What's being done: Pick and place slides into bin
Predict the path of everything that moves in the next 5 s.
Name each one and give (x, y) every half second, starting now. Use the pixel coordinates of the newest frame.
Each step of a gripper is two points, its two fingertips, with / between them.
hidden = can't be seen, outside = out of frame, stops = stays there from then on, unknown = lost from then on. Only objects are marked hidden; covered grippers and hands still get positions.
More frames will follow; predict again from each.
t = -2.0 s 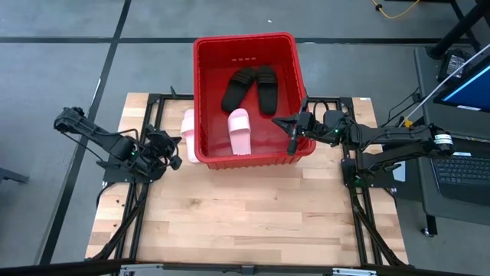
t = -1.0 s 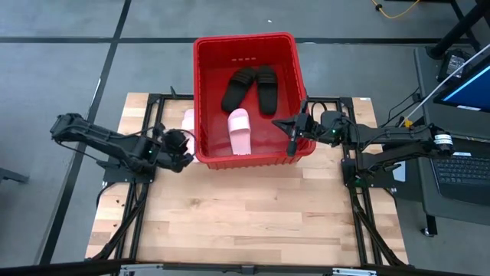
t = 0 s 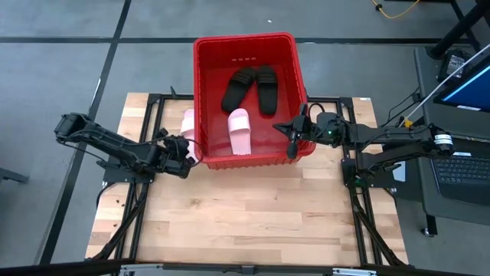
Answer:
pink slide sandal: (191, 136) (191, 136) (191, 136) (191, 136) (192, 135) (192, 135) (191, 134) (187, 133) (185, 128) (177, 114) (176, 104)
robot's left gripper: (184, 136)/(188, 141) (183, 135)/(187, 140) (186, 131)/(190, 135) (186, 128)/(190, 132) (185, 125)/(188, 130) (186, 127)/(189, 132) (185, 127)/(188, 130) (184, 127)/(185, 128) (181, 119)/(181, 119) (172, 106)/(172, 106) (159, 92)/(159, 92)

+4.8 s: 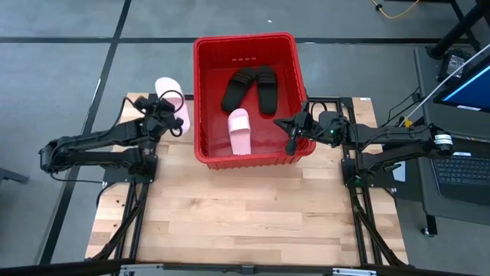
pink slide sandal: (173, 106) (180, 101) (187, 96) (206, 101) (218, 107) (221, 111) stops
robot's left gripper: (164, 99)/(164, 99) (158, 84)/(158, 84) (176, 84)/(176, 84) (192, 88)/(192, 88) (206, 96)/(207, 96) (208, 101)/(208, 101) (208, 101)/(208, 101) (208, 101)/(208, 101) (208, 103)/(208, 103) (209, 108)/(209, 108) (210, 114)/(210, 114)
robot's right gripper: (273, 121)/(273, 121) (273, 121)/(273, 121) (271, 124)/(271, 123) (264, 121)/(264, 120) (244, 117)/(245, 116) (226, 126)/(227, 119) (221, 128)/(223, 118) (220, 112)/(223, 103) (221, 102)/(225, 94) (223, 102)/(225, 96) (225, 101)/(225, 100)

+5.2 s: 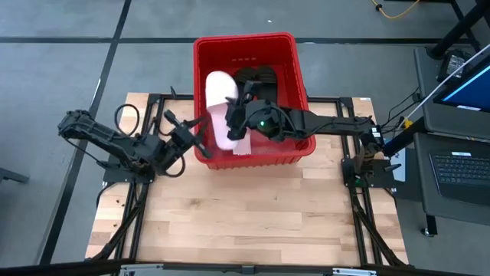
pink slide sandal: (224, 110) (235, 106) (249, 94) (249, 102) (250, 103) (268, 112) (270, 121) (269, 129) (268, 132) stops
robot's left gripper: (209, 114)/(211, 116) (199, 109)/(203, 114) (198, 110)/(198, 110) (197, 111)/(197, 111) (195, 109)/(195, 109) (194, 107)/(194, 107) stops
robot's right gripper: (226, 99)/(226, 99) (237, 93)/(238, 92) (253, 82)/(253, 81) (256, 88)/(256, 87) (254, 90)/(254, 89) (271, 100)/(271, 99) (272, 111)/(273, 111) (270, 120)/(270, 120) stops

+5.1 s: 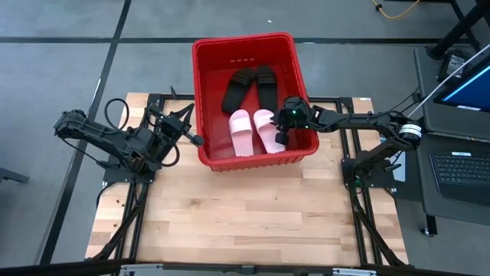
robot's left gripper: (194, 104)/(194, 104) (194, 104)/(194, 104) (197, 106)/(197, 106) (198, 110)/(198, 110) (186, 124)/(186, 125) (187, 152)/(187, 152) (184, 173)/(184, 173) (178, 150)/(178, 150) (187, 153)/(187, 153) stops
robot's right gripper: (270, 123)/(270, 119) (269, 124)/(271, 118) (273, 123)/(274, 117) (266, 111)/(267, 107) (264, 104)/(264, 104) (252, 155)/(252, 154) (249, 179)/(249, 178) (248, 177)/(248, 176) (246, 172)/(246, 172) (253, 172)/(253, 172) (287, 157)/(287, 157)

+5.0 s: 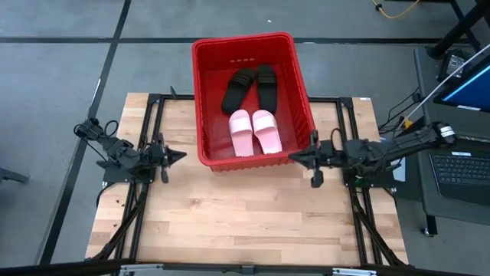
robot's right gripper: (287, 157)/(287, 157) (305, 168)/(305, 168) (308, 174)/(308, 174) (308, 169)/(308, 169) (309, 163)/(309, 162) stops

